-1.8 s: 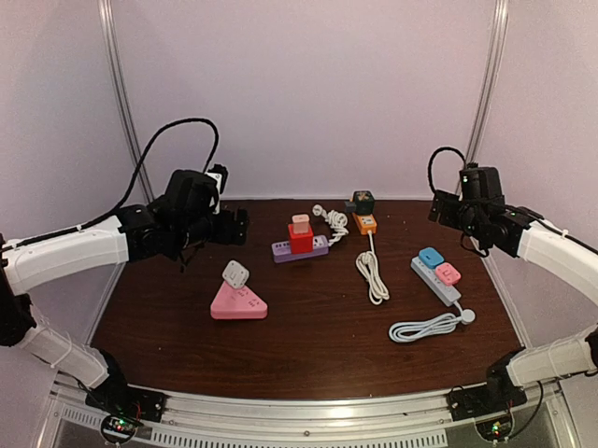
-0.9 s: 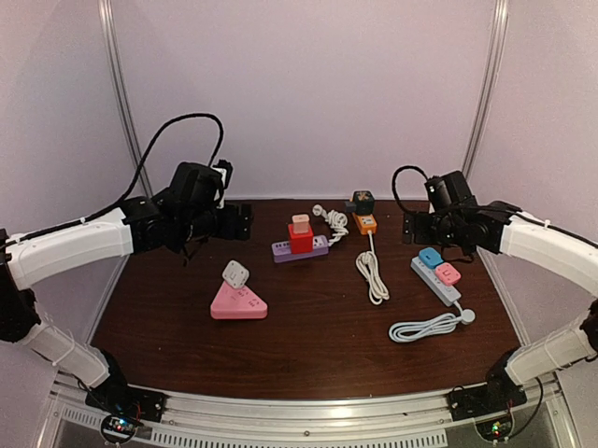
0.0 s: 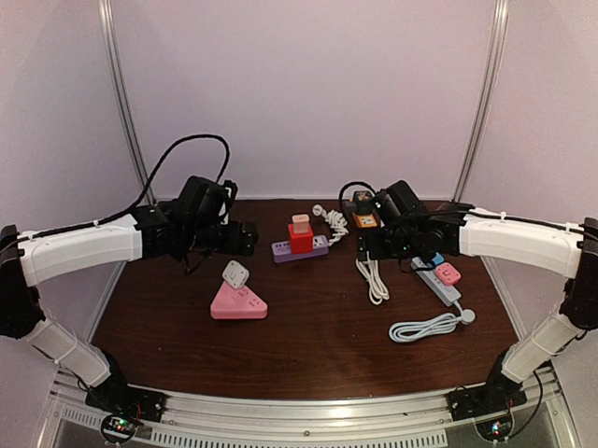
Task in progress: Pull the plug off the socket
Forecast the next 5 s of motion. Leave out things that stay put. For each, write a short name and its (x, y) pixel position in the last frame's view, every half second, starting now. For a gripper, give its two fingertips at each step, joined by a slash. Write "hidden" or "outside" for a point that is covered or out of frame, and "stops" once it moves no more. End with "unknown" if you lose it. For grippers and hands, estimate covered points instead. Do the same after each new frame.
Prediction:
light blue power strip: (435, 282) (435, 282) (435, 282) (434, 282) (425, 285) (413, 289) (408, 292) stops
pink square plug adapter: (448, 273) (448, 273) (448, 273) (445, 273) (436, 275) (425, 279) (420, 283) (419, 284) (417, 284) stops
blue square plug adapter: (431, 258) (431, 258) (431, 258) (429, 257) (419, 260) (406, 263) (402, 267) stops
robot's right gripper: (359, 244)/(396, 243) (434, 243)/(466, 255) (445, 254)/(467, 274) (433, 262)/(451, 283) (406, 269)/(427, 287) (402, 281)/(430, 291) (404, 296)/(429, 300) (407, 296)/(426, 298) (401, 298)/(427, 300) (400, 302)/(425, 301) (398, 303)/(422, 305)

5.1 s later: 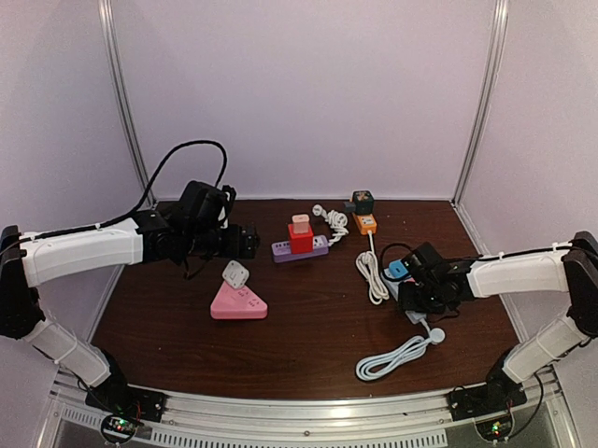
light blue power strip: (405, 296) (403, 297) (401, 298) (402, 298) (402, 289) (386, 275) (347, 287) (333, 300) (332, 305) stops
pink square plug adapter: (414, 286) (413, 287) (413, 288) (415, 289) (416, 281) (400, 266) (358, 277) (343, 290) (343, 296) stops
blue square plug adapter: (400, 270) (400, 271) (401, 272) (404, 272) (408, 264) (391, 249) (347, 261) (332, 273) (331, 278) stops
robot's left gripper: (222, 239)/(258, 241) (223, 238)/(258, 240) (223, 238)/(258, 239) (223, 238)/(259, 239) (228, 228)/(264, 229) (228, 227)/(263, 227) (226, 232)/(261, 231) (253, 255)/(285, 254) (263, 264)/(293, 262) (276, 272)/(300, 270) (292, 278)/(307, 276)
robot's right gripper: (397, 303)/(421, 305) (397, 307)/(418, 308) (396, 312)/(417, 311) (398, 312)/(417, 312) (397, 299)/(415, 301) (383, 280)/(401, 280) (340, 300)/(357, 296) (330, 318)/(348, 315) (327, 311)/(361, 308) (338, 293)/(361, 299) (337, 297)/(352, 302)

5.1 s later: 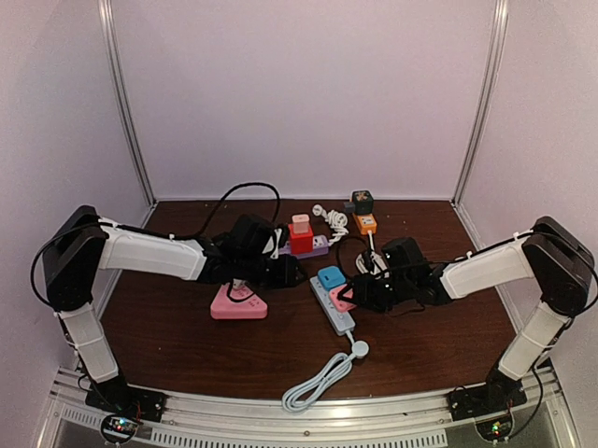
pink square plug adapter: (343, 298) (342, 295) (342, 295) (343, 297) (343, 298) (344, 298) (346, 291) (360, 274) (415, 249) (421, 242) (420, 247)
robot's left gripper: (294, 279)/(307, 277) (309, 283)/(319, 282) (323, 288)/(324, 287) (326, 295)/(326, 295) (329, 295)/(329, 295) (329, 296)/(329, 296) (329, 296)/(329, 296) (328, 296)/(328, 296) (328, 285)/(328, 285) (314, 265)/(314, 265) (309, 261)/(309, 261)
robot's right gripper: (338, 297)/(352, 302) (341, 295)/(347, 298) (341, 296)/(345, 298) (342, 297)/(345, 300) (341, 297)/(345, 300) (342, 298)/(345, 300) (343, 290)/(346, 293) (360, 274)/(363, 277) (415, 248)/(419, 251) (420, 237)/(425, 240) (417, 243)/(424, 246)

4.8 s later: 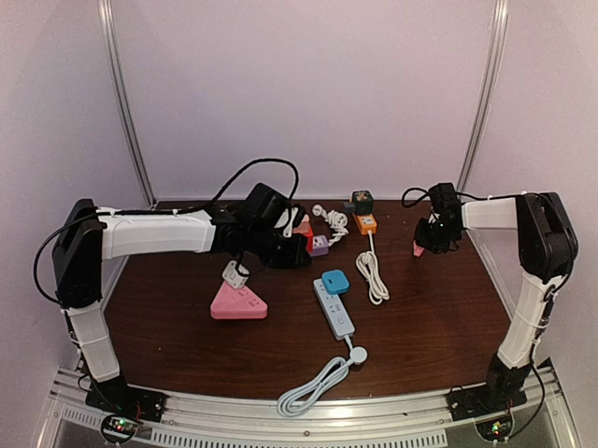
blue square plug adapter: (335, 282) (335, 282) (335, 282) (335, 282) (335, 282) (335, 282) (335, 282) (334, 280) (334, 278) (334, 278) (329, 269)
robot's left gripper: (310, 262)/(310, 262) (309, 262)/(309, 262) (310, 265)/(310, 265) (311, 268)/(311, 268) (315, 277)/(315, 277) (318, 287)/(318, 287) (321, 287)/(321, 287) (321, 287)/(321, 287) (322, 287)/(322, 287) (321, 286)/(321, 286) (316, 295)/(316, 295)
robot's right gripper: (419, 242)/(423, 244) (414, 243)/(426, 248) (401, 245)/(415, 249) (377, 243)/(395, 248) (341, 269)/(358, 274) (333, 275)/(348, 281) (332, 280)/(344, 286) (332, 278)/(339, 282) (332, 280)/(336, 282) (333, 279)/(336, 282) (329, 269)/(331, 272)

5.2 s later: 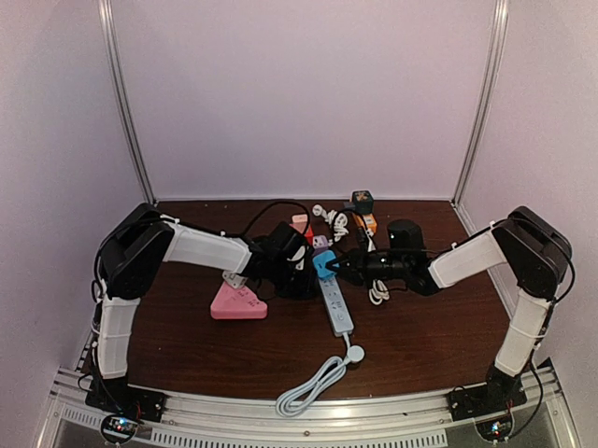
blue square plug adapter: (326, 264) (363, 248) (397, 246) (408, 256) (419, 265) (427, 272) stops
pink triangular socket: (236, 303) (236, 303) (236, 303) (236, 303) (236, 303) (236, 303) (236, 303) (240, 306) (245, 309) stops
white plug adapter: (235, 274) (235, 274) (235, 274) (235, 274) (235, 274) (235, 274) (235, 274) (247, 280) (259, 285) (268, 290) (272, 292)
robot's left gripper: (316, 295)/(316, 295) (315, 283)/(315, 283) (314, 271)/(314, 271) (311, 257)/(311, 257) (303, 259)/(303, 259) (283, 252)/(283, 252) (239, 252)/(240, 252) (225, 261)/(225, 261) (244, 274)/(244, 274) (259, 280)/(259, 280) (219, 279)/(220, 279)
robot's right gripper: (328, 266)/(329, 269) (348, 255)/(351, 258) (412, 252)/(417, 253) (429, 267)/(434, 267) (425, 269)/(438, 269) (415, 266)/(436, 268) (401, 254)/(427, 257) (386, 253)/(413, 256) (366, 252)/(394, 255) (318, 252)/(343, 260) (272, 280)/(293, 291)

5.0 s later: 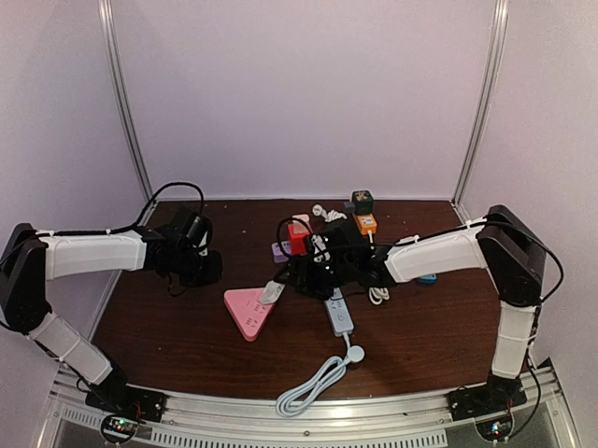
pink triangular socket: (249, 310) (249, 310) (257, 303) (262, 304) (267, 306) (270, 307) (269, 308) stops
white plug adapter: (272, 292) (271, 292) (274, 280) (280, 283) (287, 285) (290, 286) (288, 285) (289, 285) stops
robot's left gripper: (220, 277)/(220, 277) (224, 278)/(224, 278) (240, 279)/(240, 279) (264, 289)/(264, 289) (267, 292)/(267, 292) (271, 295)/(271, 295) (272, 294)/(272, 294) stops
robot's right gripper: (275, 280)/(295, 291) (269, 289)/(278, 294) (276, 279)/(281, 281) (288, 280)/(294, 283) (292, 287)/(302, 292) (290, 284)/(298, 290) (289, 282)/(292, 285) (290, 283)/(293, 286) stops

